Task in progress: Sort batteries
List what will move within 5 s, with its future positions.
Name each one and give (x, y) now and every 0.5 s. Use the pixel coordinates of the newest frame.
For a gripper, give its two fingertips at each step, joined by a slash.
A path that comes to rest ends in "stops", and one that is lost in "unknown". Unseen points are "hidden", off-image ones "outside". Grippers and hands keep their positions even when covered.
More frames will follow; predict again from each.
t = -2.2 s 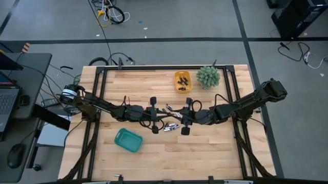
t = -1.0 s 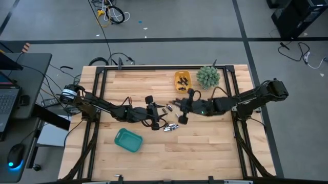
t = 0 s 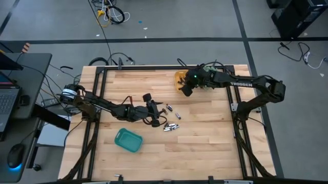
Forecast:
black battery: (165, 111) (165, 111) (165, 111) (164, 111) (164, 111) (164, 112) (168, 111) (171, 112) (171, 111) stops
robot's left gripper: (163, 103)/(165, 109) (163, 110)/(163, 117) (164, 108)/(162, 114) (165, 109)/(163, 115) (163, 111)/(162, 114) (163, 113)/(163, 114) (169, 110)/(169, 111) (172, 112)/(171, 113) (168, 111)/(168, 112) (170, 109)/(170, 109) (174, 108)/(174, 109)
robot's right gripper: (185, 83)/(186, 81) (179, 89)/(180, 88) (176, 102)/(177, 100) (176, 104)/(177, 102) (176, 105)/(177, 103) (177, 110)/(177, 108) (176, 112)/(176, 109) (173, 115)/(174, 111) (175, 115)/(175, 110) (173, 113)/(174, 109) (173, 111)/(174, 107)

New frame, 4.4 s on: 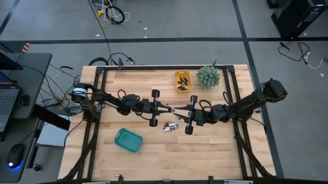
black battery: (172, 110) (173, 110) (174, 109) (175, 102) (178, 92) (180, 83) stops
robot's left gripper: (171, 109)/(171, 110) (173, 108)/(173, 109) (174, 108)/(174, 109) (175, 104)/(175, 110) (171, 99)/(172, 103) (169, 97)/(171, 102) (168, 100)/(169, 104) (168, 106)/(167, 111) (169, 104)/(168, 109) (170, 106)/(169, 110) (169, 108)/(169, 112)
robot's right gripper: (173, 113)/(174, 109) (173, 111)/(174, 107) (173, 111)/(174, 107) (174, 106)/(175, 104) (182, 84)/(183, 84) (182, 82)/(183, 81) (178, 86)/(180, 85) (176, 95)/(177, 93) stops

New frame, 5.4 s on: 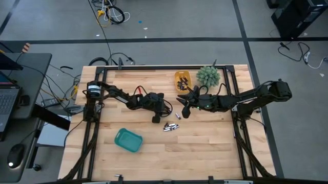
silver battery: (168, 109) (165, 111) (165, 115) (165, 117) (167, 115) (168, 112) (169, 109) (169, 106) (170, 102) (170, 99) (171, 95)
black battery: (168, 110) (165, 112) (165, 116) (165, 119) (165, 118) (166, 118) (165, 118) (165, 118) (165, 118) stops
robot's left gripper: (169, 109)/(169, 114) (169, 110)/(168, 114) (162, 117)/(161, 121) (163, 115)/(162, 120) (163, 115)/(163, 118) (162, 116)/(162, 117) (165, 119)/(165, 119) (166, 116)/(166, 118) (167, 115)/(166, 120) (166, 116)/(165, 119) (165, 117)/(165, 117)

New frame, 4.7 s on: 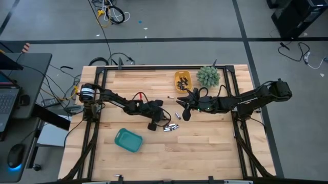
silver battery: (171, 97) (171, 94) (171, 90) (172, 87) (172, 84) stops
black battery: (167, 119) (169, 117) (171, 114) (174, 111) (176, 110) (176, 108) (176, 107) (174, 105) (177, 96) (179, 88) (180, 85)
robot's left gripper: (165, 117)/(165, 118) (165, 116)/(165, 116) (168, 113)/(168, 113) (171, 109)/(171, 109) (173, 109)/(173, 109) (173, 108)/(173, 108) (173, 107)/(173, 108) (171, 100)/(172, 106) (163, 91)/(166, 98) stops
robot's right gripper: (176, 101)/(177, 99) (175, 101)/(176, 99) (176, 112)/(176, 109) (178, 114)/(178, 110) (177, 113)/(179, 107) (176, 110)/(178, 104) (176, 108)/(177, 104) (177, 105)/(177, 104) (180, 85)/(181, 84) (187, 84)/(188, 83) (185, 86)/(187, 84)

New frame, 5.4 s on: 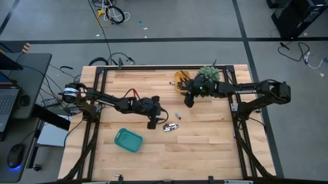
robot's left gripper: (166, 112)/(165, 119) (163, 117)/(162, 124) (165, 119)/(165, 126) (164, 119)/(164, 126) (163, 119)/(163, 126) (163, 120)/(163, 125) (164, 119)/(164, 124) (164, 120)/(164, 120) (164, 120)/(164, 120) (164, 119)/(164, 121) (162, 118)/(162, 121)
robot's right gripper: (181, 94)/(182, 89) (180, 117)/(180, 112) (180, 116)/(181, 111) (180, 116)/(181, 111) (180, 116)/(180, 111) (180, 112)/(181, 107) stops

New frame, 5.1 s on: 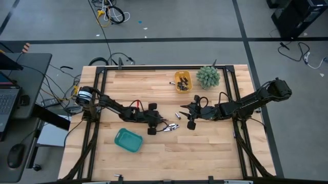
silver battery: (178, 116) (178, 116) (178, 116) (178, 116) (178, 116) (178, 116) (178, 116) (180, 112) (183, 106) (187, 99) (189, 95)
dark battery: (177, 117) (177, 117) (177, 117) (177, 117) (177, 117) (177, 117) (177, 117) (178, 119) (178, 123) (178, 125) (177, 126)
robot's left gripper: (162, 118)/(162, 121) (161, 119)/(161, 119) (162, 119)/(162, 119) (164, 117)/(164, 117) (165, 117)/(165, 118) (167, 117)/(168, 121) (166, 116)/(168, 121) (164, 115)/(166, 121) (168, 119)/(168, 125) (167, 117)/(167, 123) (166, 117)/(166, 123)
robot's right gripper: (179, 112)/(180, 107) (179, 112)/(180, 107) (179, 112)/(180, 107) (179, 111)/(180, 107) (179, 111)/(180, 106) (179, 110)/(180, 106) (179, 110)/(181, 106) (179, 110)/(181, 106) (179, 110)/(181, 106) (178, 120)/(179, 115) (179, 126)/(180, 121)

